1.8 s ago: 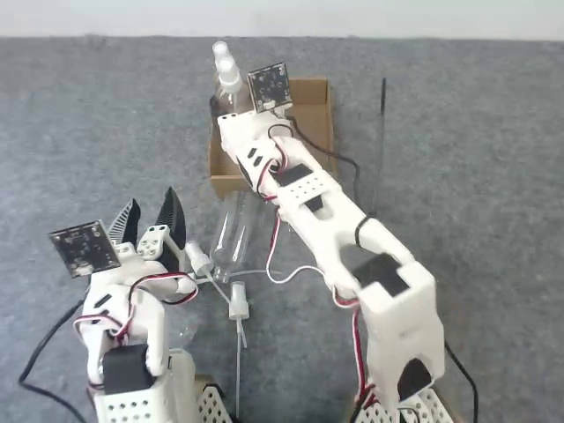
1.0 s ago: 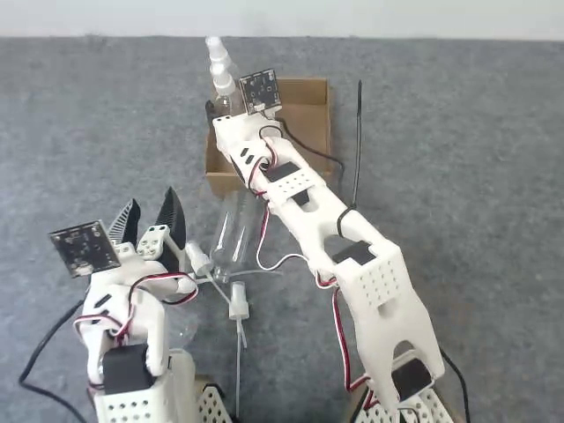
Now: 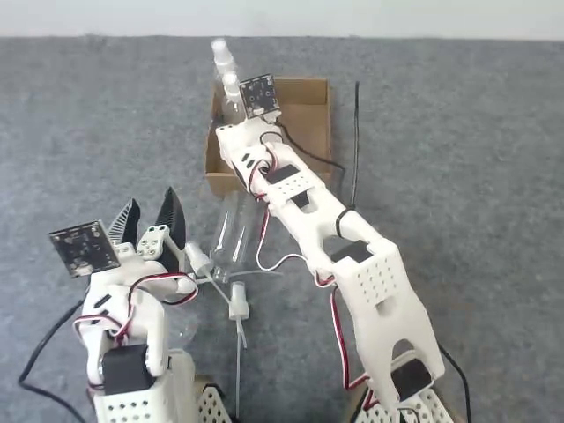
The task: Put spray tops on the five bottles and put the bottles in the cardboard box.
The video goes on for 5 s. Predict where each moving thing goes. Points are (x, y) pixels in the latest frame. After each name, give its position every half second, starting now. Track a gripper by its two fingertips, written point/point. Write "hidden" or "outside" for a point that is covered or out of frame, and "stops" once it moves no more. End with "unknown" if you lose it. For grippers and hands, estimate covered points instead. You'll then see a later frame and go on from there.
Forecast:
left gripper: (134, 198)/(171, 187) (134, 198)/(171, 187) (134, 198)/(171, 187) (134, 198)/(171, 187) (134, 198)/(171, 187) (134, 198)/(171, 187) (134, 198)/(171, 187) (130, 199)/(167, 188) (109, 205)/(146, 191) (88, 211)/(125, 194) (74, 221)/(110, 202)
right gripper: (216, 116)/(250, 107) (216, 117)/(250, 108) (211, 114)/(254, 108) (208, 115)/(254, 110) (209, 117)/(254, 111) (217, 140)/(262, 129) (226, 150)/(272, 138) (236, 160)/(284, 148) (233, 181)/(284, 166) (230, 202)/(284, 183) (228, 228)/(284, 203)

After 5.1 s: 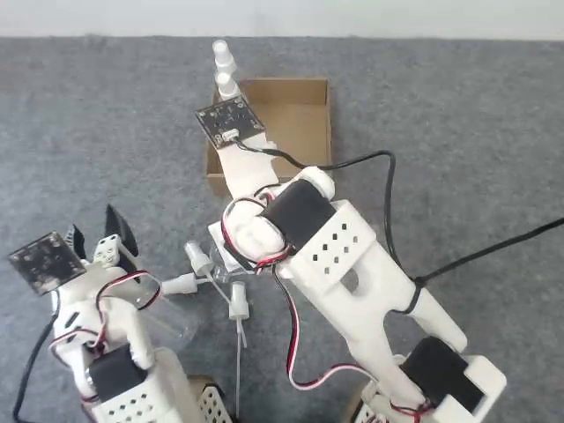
clear plastic bottle: hidden hidden (330, 227) (330, 227) (332, 229) (345, 240) (352, 243) (357, 242) (372, 241) hidden hidden
right gripper: (228, 234)/(285, 208) (260, 222)/(314, 205) (298, 211)/(349, 214) (306, 210)/(353, 220) (322, 209)/(368, 225) (334, 221)/(380, 231) (338, 234)/(386, 240) (342, 229)/(390, 229) (349, 244)/(395, 230) (369, 252)/(413, 234) (368, 259)/(414, 240)

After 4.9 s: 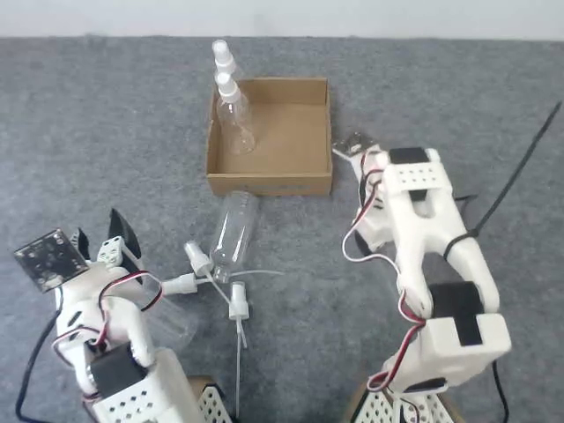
clear plastic bottle: hidden hidden hidden (387, 256) (385, 256) (375, 255) (351, 250) (349, 245) (369, 243) (379, 243) (378, 242)
left gripper: (79, 227)/(114, 208) (79, 227)/(114, 208) (79, 227)/(114, 208) (79, 227)/(114, 208) (79, 227)/(114, 208) (79, 227)/(114, 208) (79, 227)/(114, 208) (80, 227)/(114, 208) (107, 226)/(144, 211) (150, 231)/(191, 228) (176, 246)/(219, 253)
right gripper: (369, 259)/(415, 240) (364, 261)/(410, 242) (360, 256)/(407, 243) (359, 256)/(408, 249) (357, 259)/(405, 252) (348, 253)/(394, 247) (332, 238)/(373, 233) (327, 229)/(370, 227) (343, 225)/(389, 228) (354, 223)/(401, 229) (353, 223)/(399, 229)

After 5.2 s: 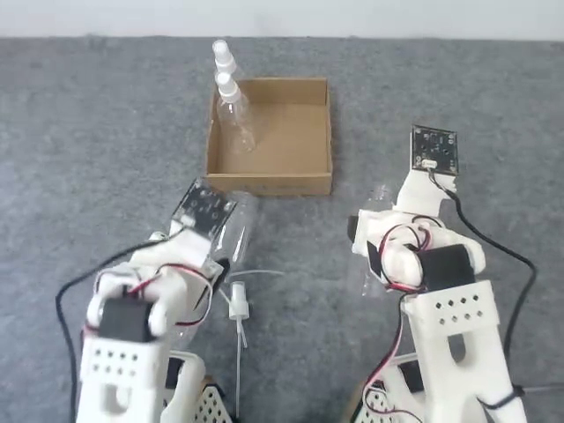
white spray top with tube: (239, 315) (239, 315) (239, 315) (239, 315) (239, 315) (239, 315) (237, 315) (227, 315) (226, 298) (233, 256) (230, 226)
left gripper: (182, 253)/(226, 263) (202, 281)/(245, 290) (211, 293)/(254, 302) (211, 293)/(256, 301) (211, 291)/(256, 298) (214, 291)/(252, 301) (219, 294)/(246, 305) (226, 290)/(240, 294) (227, 272)/(242, 277) (232, 229)/(247, 232) (226, 194)/(243, 197)

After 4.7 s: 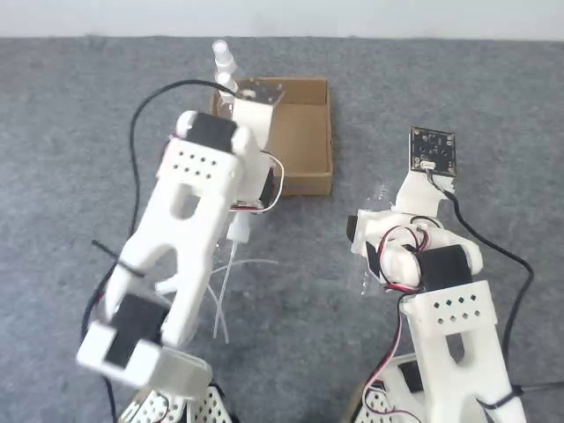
clear plastic bottle: (373, 240) (369, 241) (360, 242) (342, 243) (327, 244) (317, 244) (313, 242) (309, 241) (304, 244) stops
white spray top with tube: (236, 240) (226, 216) (223, 196) (221, 185) (211, 187) (204, 188) (202, 187) (201, 187) (228, 196) (234, 198) (215, 191)
left gripper: (234, 211)/(249, 214) (220, 182)/(238, 185) (213, 158)/(235, 162) (207, 144)/(232, 149) (188, 147)/(215, 152) (173, 151)/(202, 154) (166, 154)/(195, 156) (159, 157)/(188, 158) (190, 163)/(219, 169) (196, 165)/(226, 171) (177, 158)/(205, 161)
right gripper: (351, 222)/(397, 228) (347, 221)/(394, 228) (336, 224)/(382, 229) (315, 232)/(362, 230) (299, 239)/(345, 228) (288, 242)/(331, 225) (284, 241)/(323, 218) (279, 239)/(316, 211) (273, 245)/(307, 214) stops

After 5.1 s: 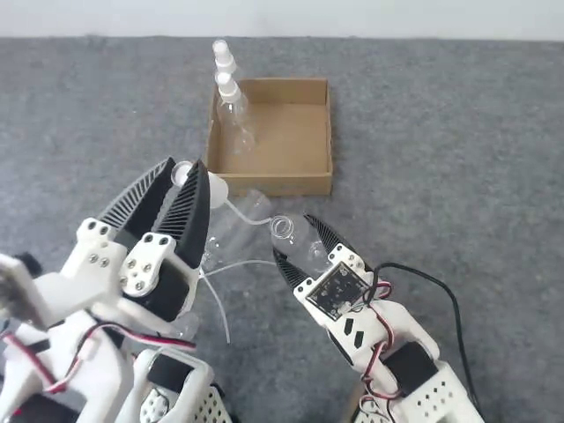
white spray top with tube: (211, 189) (233, 199) (220, 196) (221, 195) (243, 195) (270, 205) (280, 213) (284, 216) (287, 217) (292, 217) (294, 214)
left gripper: (172, 157)/(200, 159) (198, 164)/(226, 170) (182, 162)/(211, 170) (183, 163)/(212, 169) (212, 161)/(238, 165) (247, 171)/(270, 178) (261, 181)/(282, 188) (268, 187)/(288, 194) (273, 189)/(294, 197) (279, 190)/(299, 200) (281, 203)/(314, 220)
right gripper: (272, 247)/(305, 214) (273, 247)/(305, 214) (274, 246)/(305, 214) (275, 245)/(307, 213) (275, 245)/(307, 213) (275, 245)/(307, 213) (275, 245)/(308, 213) (275, 246)/(308, 213) (277, 247)/(310, 213) (281, 246)/(314, 212) (283, 244)/(317, 210)

